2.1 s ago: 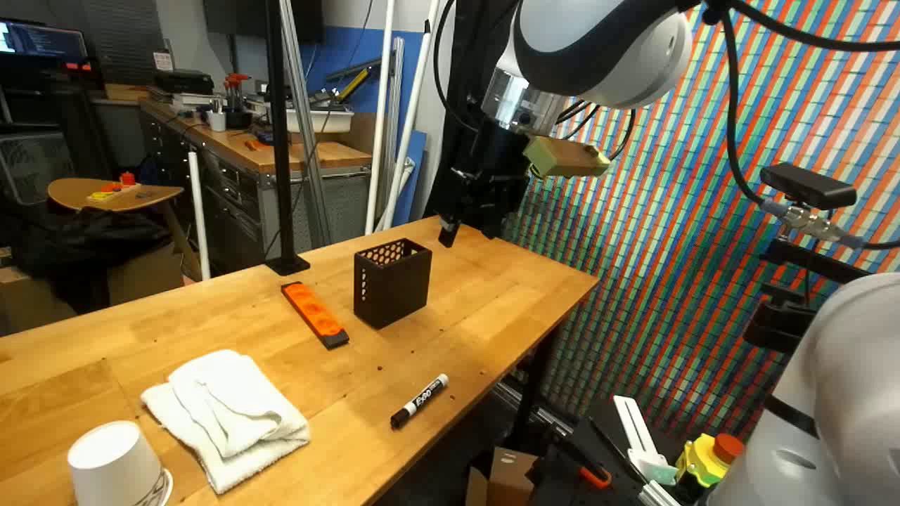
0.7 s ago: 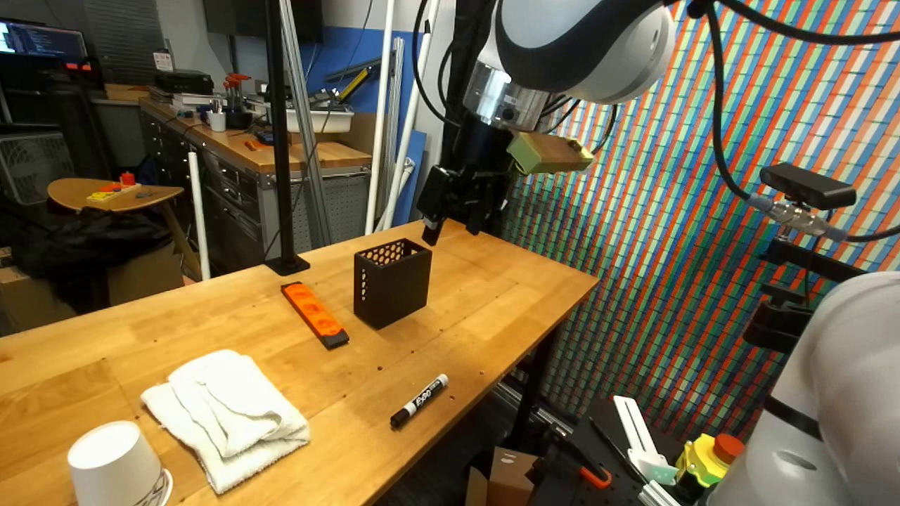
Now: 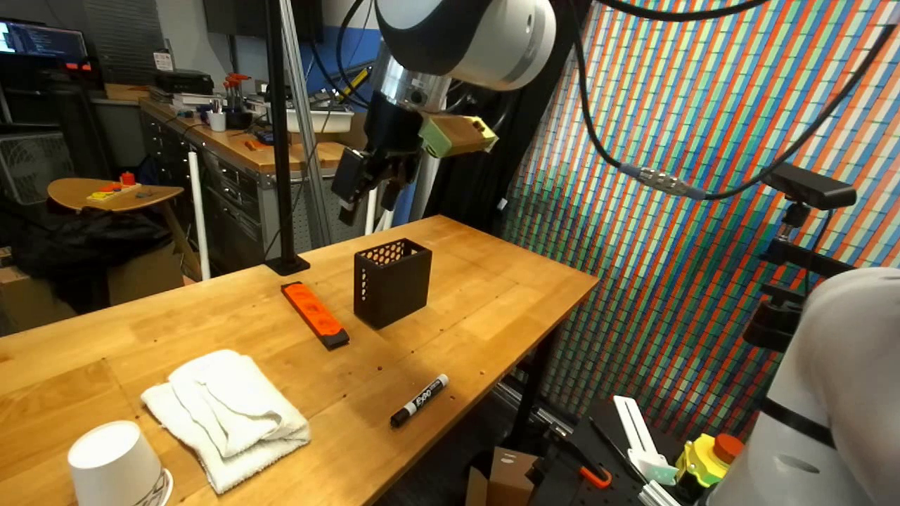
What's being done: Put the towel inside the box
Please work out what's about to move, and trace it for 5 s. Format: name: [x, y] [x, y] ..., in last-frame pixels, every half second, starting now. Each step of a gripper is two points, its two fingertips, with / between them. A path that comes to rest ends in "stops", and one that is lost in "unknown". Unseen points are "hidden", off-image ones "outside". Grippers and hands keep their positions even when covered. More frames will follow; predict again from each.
black perforated box: [392, 282] [392, 282] [392, 282] [392, 282] [392, 282] [387, 278] [395, 279] [403, 283] [412, 299] [410, 316] [406, 326]
gripper: [387, 208]/[350, 222] [368, 225]/[337, 241] [380, 236]/[352, 253] [385, 250]/[358, 269] [382, 263]/[366, 274] [376, 269]/[373, 271] [379, 268]/[377, 270] [389, 270]/[386, 271] [394, 282]/[391, 283] [394, 300]/[390, 301] [391, 314]/[374, 320]

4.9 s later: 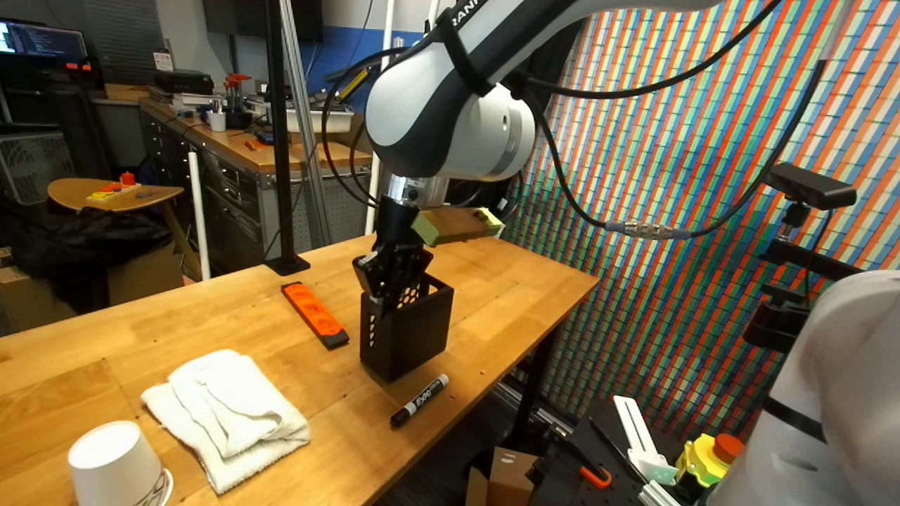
white towel: [228, 416] [228, 416] [228, 416] [228, 416] [228, 416] [228, 416] [228, 416] [228, 416] [239, 408] [262, 390] [290, 328]
gripper: [390, 311]/[381, 315] [393, 303]/[358, 316] [368, 265]/[324, 284] [329, 275]/[279, 303] [307, 295]/[255, 328] [270, 328]/[219, 371] [259, 359]/[217, 406] [255, 376]/[216, 422] [263, 383]/[234, 419] [278, 373]/[270, 382] [295, 312]/[287, 318]

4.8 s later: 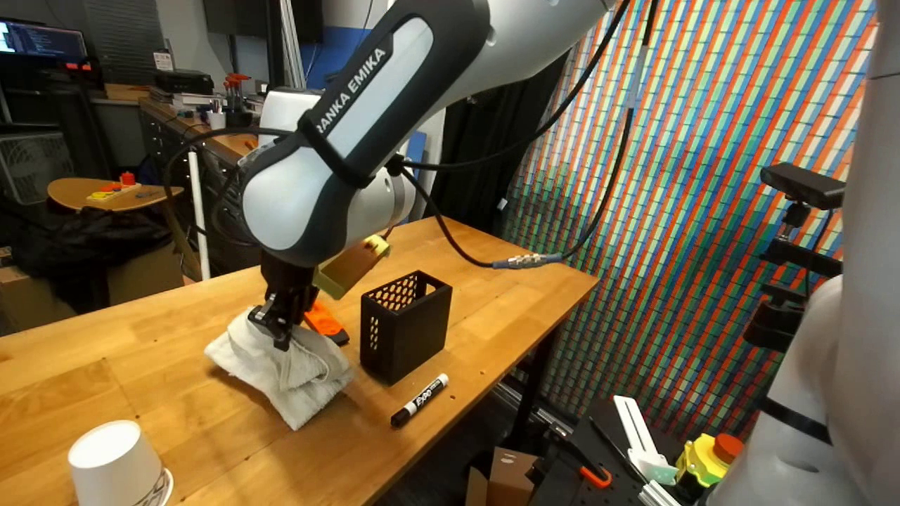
white towel: [280, 363] [306, 277] [348, 248] [383, 237] [397, 253] [400, 270] [399, 282] [399, 286] [398, 286] [398, 296] [397, 307]
gripper: [290, 341]/[283, 348] [315, 258]/[308, 263] [363, 208]/[356, 212] [394, 220]/[388, 224] [411, 239]/[404, 243] [415, 261]/[408, 266] [410, 276]/[404, 282] [409, 291]/[403, 297] [407, 297]/[401, 302] [402, 310]/[396, 315] [400, 327]/[393, 331]

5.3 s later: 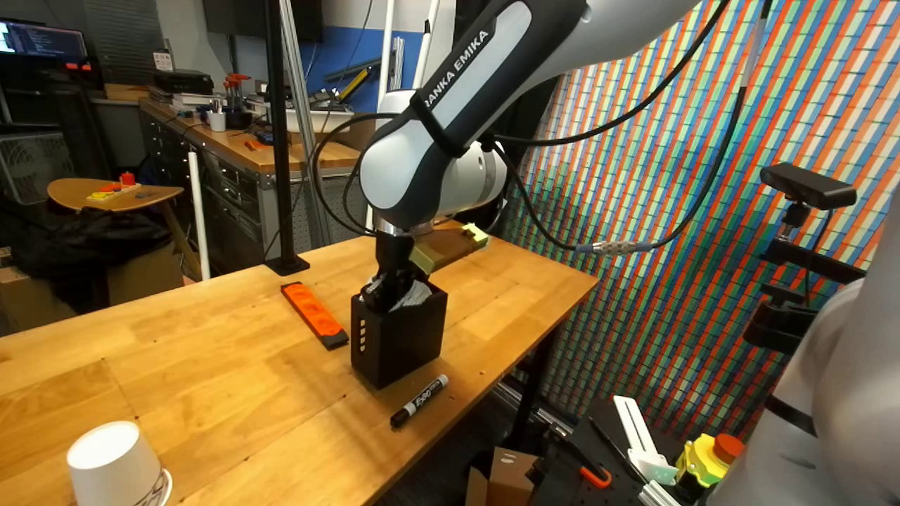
white towel: [397, 309] [389, 304] [385, 309] [382, 305] [382, 298] stops
gripper: [402, 324]/[391, 332] [399, 308]/[374, 324] [391, 309]/[374, 321] [384, 308]/[380, 311] [385, 295]/[379, 299] [389, 276]/[372, 290] [379, 274]/[378, 274] [371, 252]/[371, 252] [359, 234]/[357, 235] [361, 254]/[360, 255] [369, 250]/[369, 250]

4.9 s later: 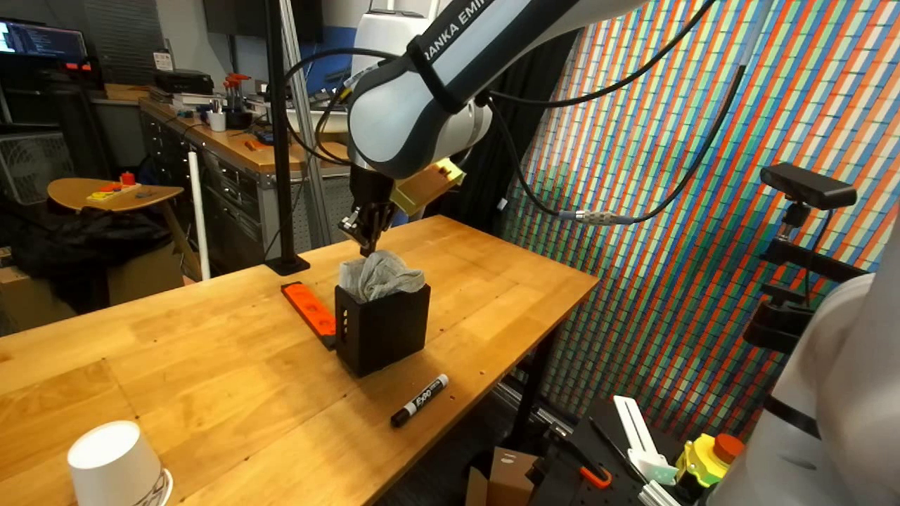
black perforated box: [382, 323] [382, 323] [384, 324] [387, 325] [392, 327] [388, 334] [387, 340] [387, 341] [385, 340] stops
white towel: [382, 291] [382, 291] [384, 294] [385, 298] [391, 305] [387, 314] [385, 325] stops
gripper: [368, 254]/[367, 255] [374, 247]/[373, 247] [391, 270]/[390, 270] [396, 276]/[395, 277] [395, 290]/[394, 291] [388, 299]/[387, 300] [386, 310]/[385, 311] [384, 326]/[383, 327] [379, 320]/[378, 321] [392, 300]/[390, 301] [417, 306]/[415, 306]

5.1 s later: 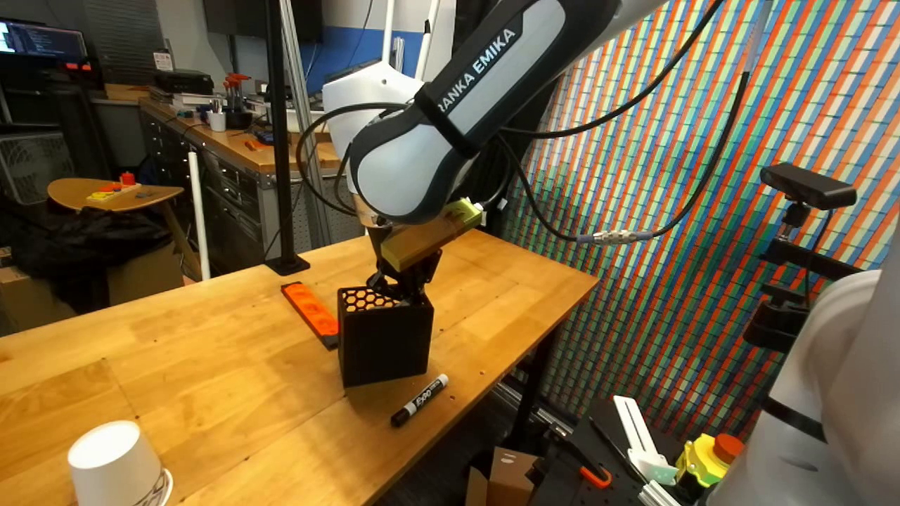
gripper: [417, 306]/[416, 307] [416, 305]/[415, 306] [403, 296]/[402, 297] [397, 293]/[396, 294] [388, 291]/[386, 292] [386, 297]/[385, 298] [387, 304]/[386, 305] [386, 329]/[384, 329] [384, 328]/[383, 328] [385, 323]/[384, 323] [384, 312]/[383, 313]

